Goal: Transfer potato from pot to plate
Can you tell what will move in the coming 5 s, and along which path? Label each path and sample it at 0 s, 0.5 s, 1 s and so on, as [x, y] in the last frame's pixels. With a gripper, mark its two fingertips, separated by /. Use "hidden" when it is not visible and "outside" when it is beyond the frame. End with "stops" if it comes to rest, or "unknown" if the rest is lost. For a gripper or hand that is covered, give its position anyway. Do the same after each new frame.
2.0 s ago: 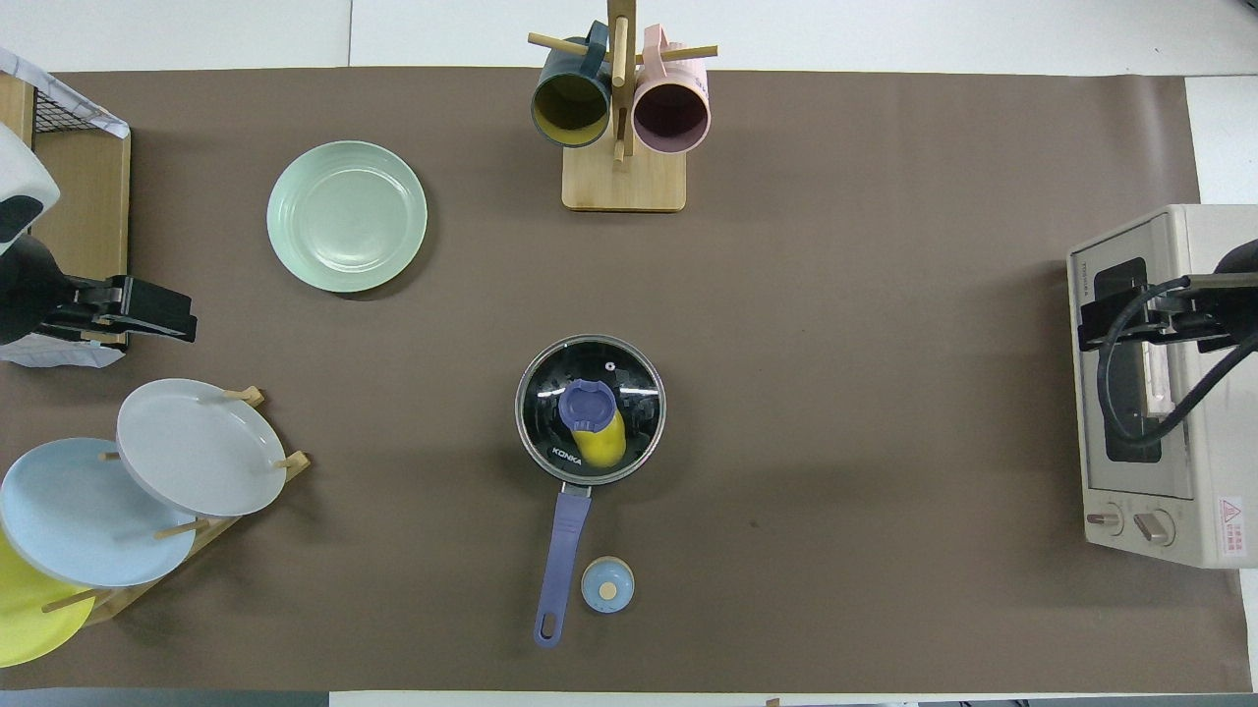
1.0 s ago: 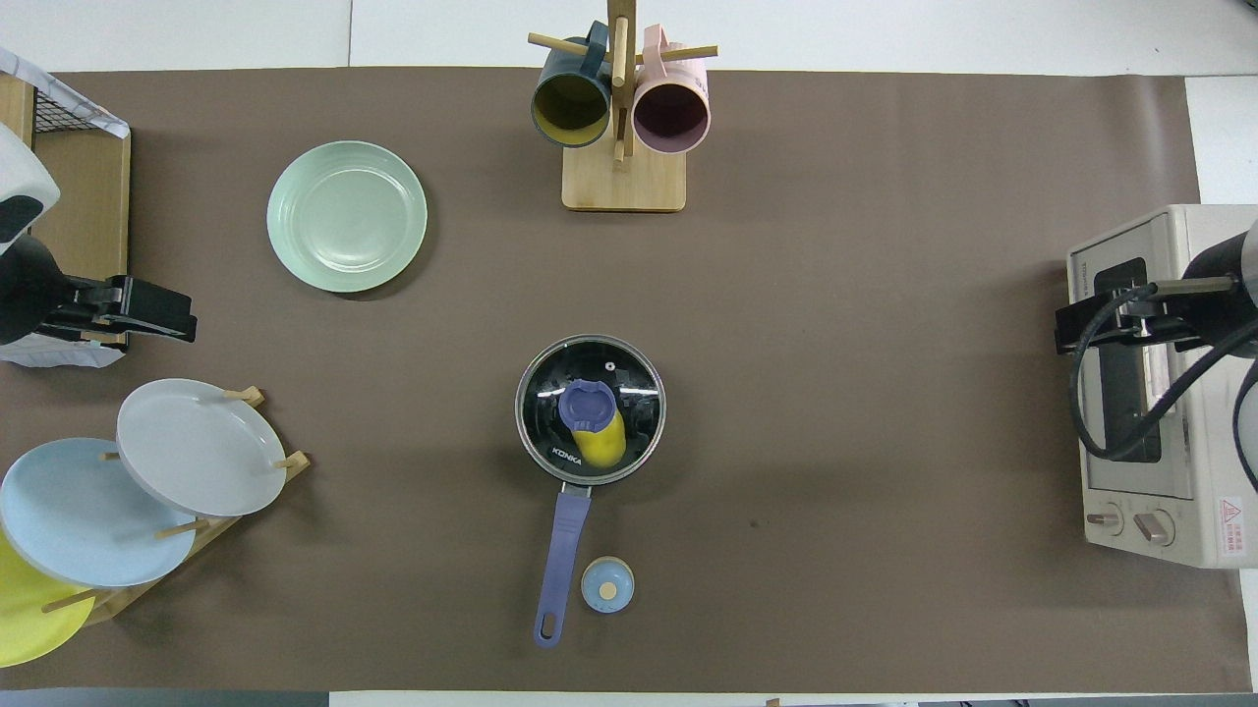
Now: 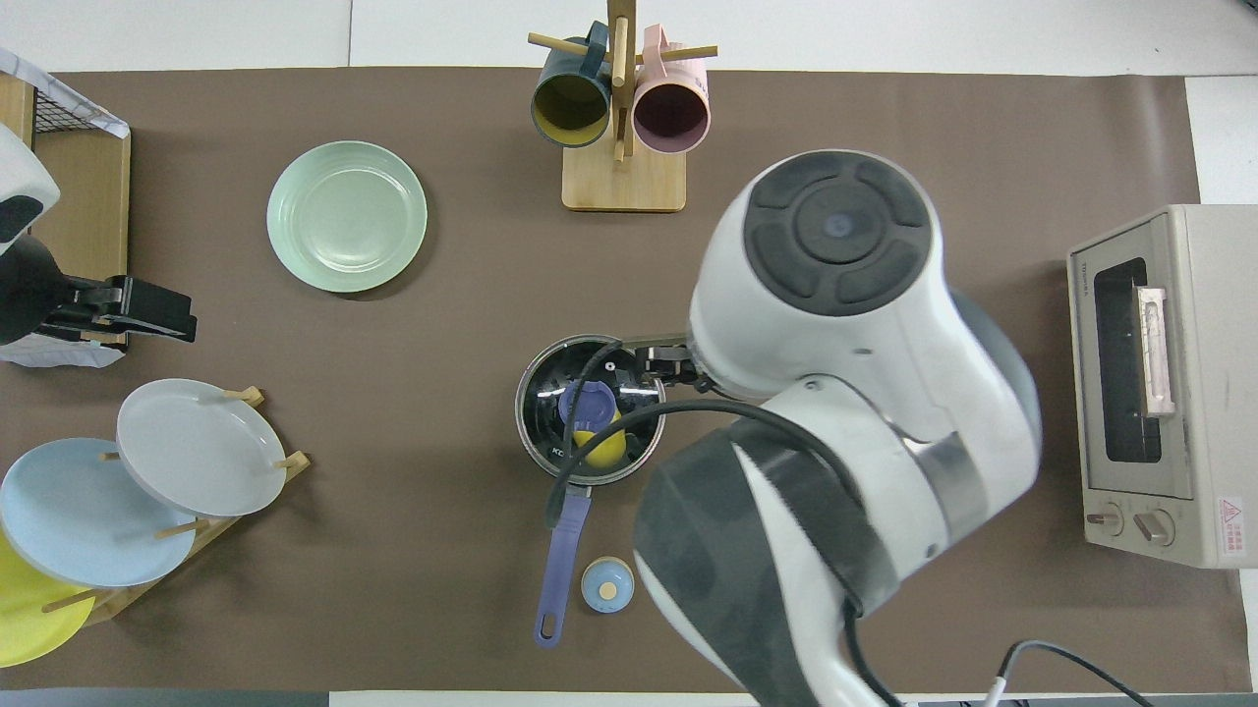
glass lid with blue knob: [590, 409] [590, 409] [590, 409] [590, 409] [590, 409] [590, 409] hidden [645, 353] [790, 308] [915, 310] [943, 339]
robot's left gripper: [180, 326]/[71, 326] [180, 326]/[71, 326] [180, 326]/[71, 326] [180, 326]/[71, 326] [180, 326]/[71, 326] [180, 326]/[71, 326] [180, 326]/[71, 326] [187, 323]/[78, 323] [394, 332]/[293, 340] [595, 386]/[515, 399] [615, 400]/[541, 413]
robot's right gripper: [775, 373]/[676, 375] [669, 385]/[578, 384] [626, 398]/[544, 403] [623, 386]/[543, 390] [629, 394]/[551, 398] [616, 395]/[563, 398] [616, 392]/[562, 394] [702, 318]/[645, 321] [839, 271]/[782, 278] [952, 281]/[899, 290] [973, 315]/[925, 325]

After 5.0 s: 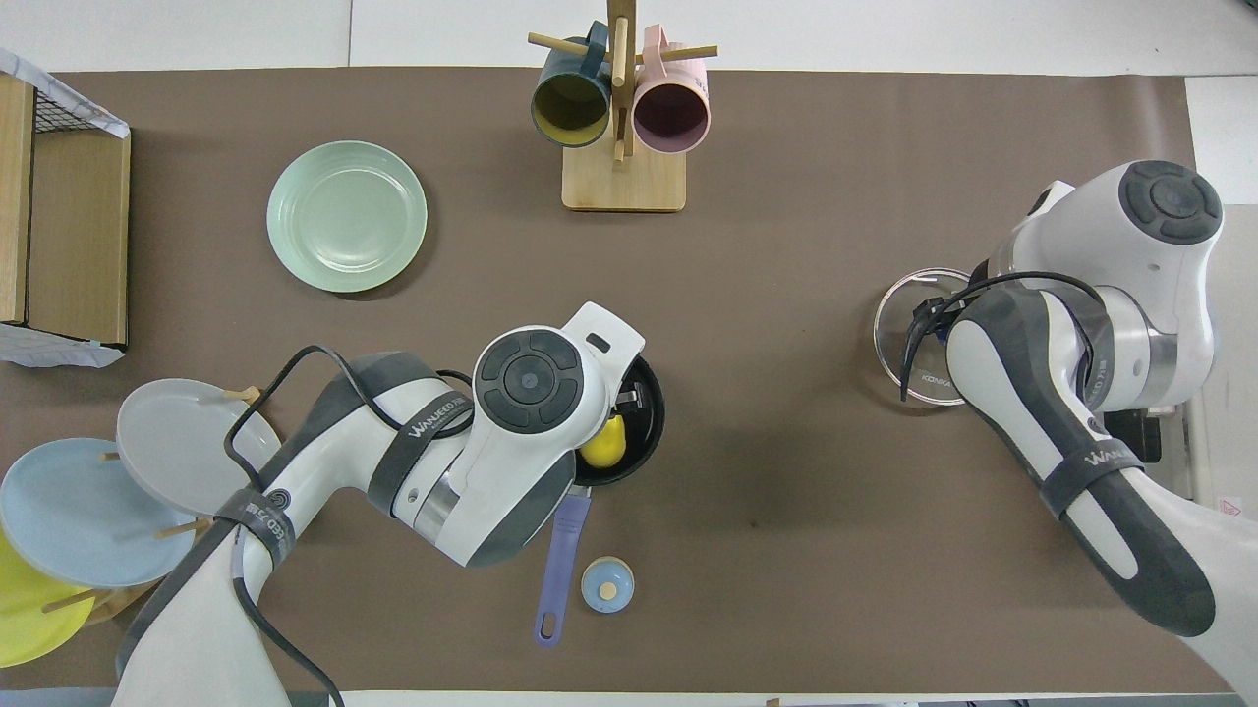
glass lid with blue knob: [943, 338] [934, 358] stops
yellow potato: [598, 428] hidden hidden hidden hidden hidden [471, 326] [307, 224] [327, 208] [335, 210] [341, 207]
robot's left gripper: [615, 399]/[541, 412] [636, 422]/[565, 437] [637, 430]/[567, 444] [633, 429]/[573, 441] [621, 427]/[578, 436] [595, 398]/[549, 408] [491, 320]/[437, 331] [323, 228]/[272, 230] [344, 215]/[302, 212] [348, 217]/[306, 214] [356, 216]/[286, 210]
robot's right gripper: [974, 313]/[926, 324] [962, 339]/[916, 350] [985, 321]/[915, 337] [1023, 306]/[945, 324] [1059, 310]/[970, 328] [1110, 334]/[1012, 353] [1154, 345]/[1052, 359] [1176, 345]/[1071, 357] [1171, 346]/[1068, 356] [1177, 343]/[1073, 354] [1200, 339]/[1094, 348]

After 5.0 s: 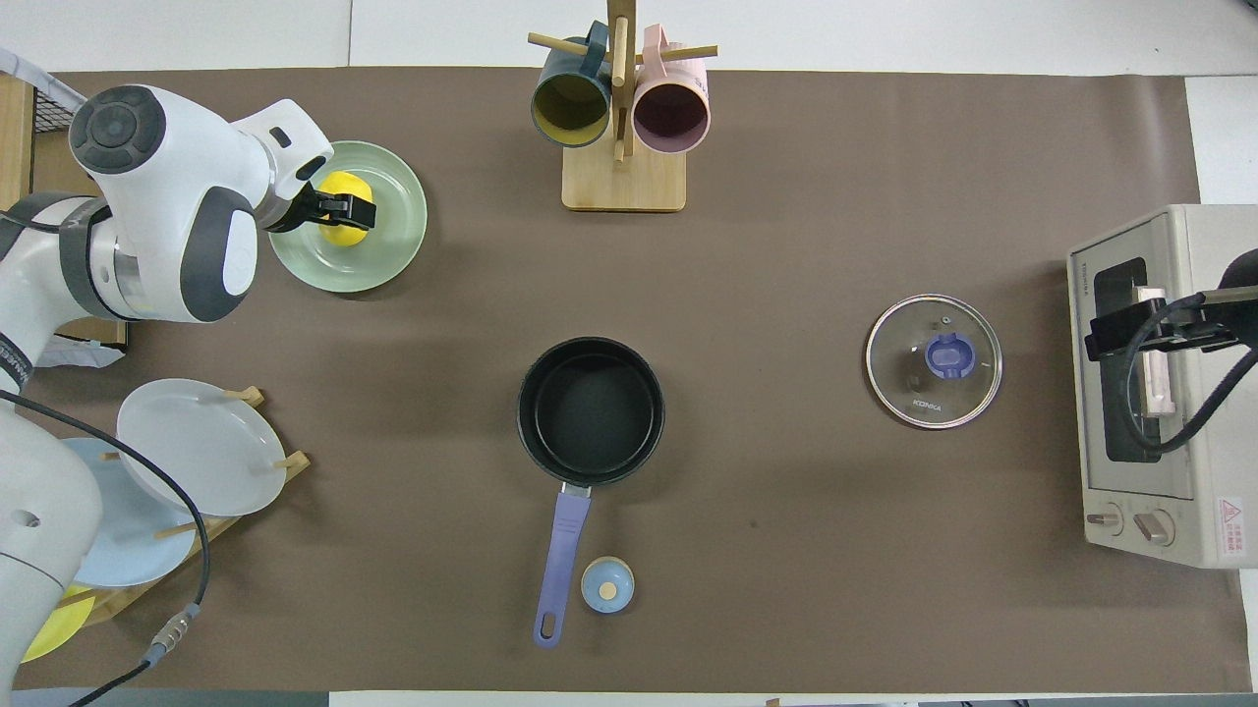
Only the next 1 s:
robot's left gripper: [353, 215]/[283, 209] [236, 206]/[146, 207] [129, 305]/[14, 310]

